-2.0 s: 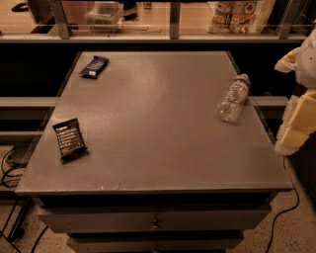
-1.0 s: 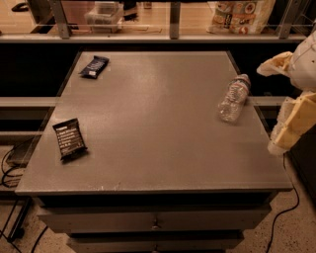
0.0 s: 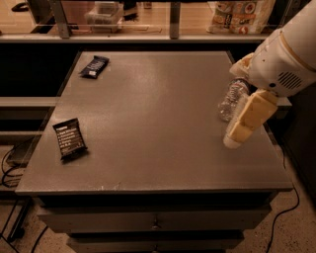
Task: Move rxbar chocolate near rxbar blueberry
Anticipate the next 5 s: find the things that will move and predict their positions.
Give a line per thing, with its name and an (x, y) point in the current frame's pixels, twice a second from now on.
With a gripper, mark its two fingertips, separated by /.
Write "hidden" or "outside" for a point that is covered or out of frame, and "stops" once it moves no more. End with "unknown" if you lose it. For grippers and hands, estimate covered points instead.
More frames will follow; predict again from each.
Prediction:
robot gripper: (229, 144)/(231, 71) (224, 144)/(228, 72) (197, 143)/(203, 72) (169, 142)/(175, 73) (154, 144)/(160, 75) (135, 152)/(142, 83) (117, 159)/(124, 93) (105, 163)/(115, 98) (95, 166)/(106, 99) (84, 167)/(96, 100) (73, 167)/(85, 102)

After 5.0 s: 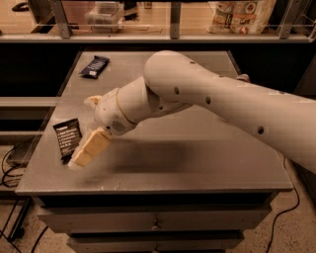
black chocolate rxbar: (70, 139) (70, 139) (70, 139) (70, 139) (69, 139) (67, 139) (66, 139) (66, 140) (66, 140) (88, 112) (95, 102)
robot gripper: (73, 167)/(85, 102) (70, 167)/(84, 104) (68, 167)/(81, 106) (62, 169)/(77, 110) (59, 166)/(70, 113) (56, 160)/(61, 117) (53, 155)/(53, 122) (53, 154)/(53, 122) (53, 154)/(53, 123) (77, 124)/(77, 96) (85, 112)/(88, 86)

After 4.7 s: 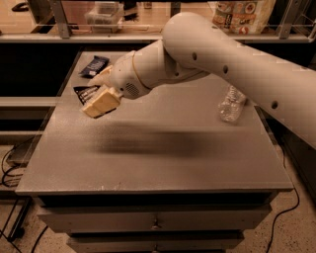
black chocolate rxbar: (95, 101) (96, 103) (101, 101) (109, 94) (114, 86) (115, 79) (108, 73) (105, 67) (107, 66) (110, 67) (113, 67)
robot gripper: (84, 111)/(87, 85) (85, 112)/(88, 87) (89, 108)/(96, 86) (101, 90)/(106, 79) (108, 80)/(112, 72) (109, 73)/(114, 65) (102, 66)/(109, 60) (99, 60)/(105, 53) (101, 58)/(108, 52) (103, 59)/(112, 53) (103, 62)/(119, 52)

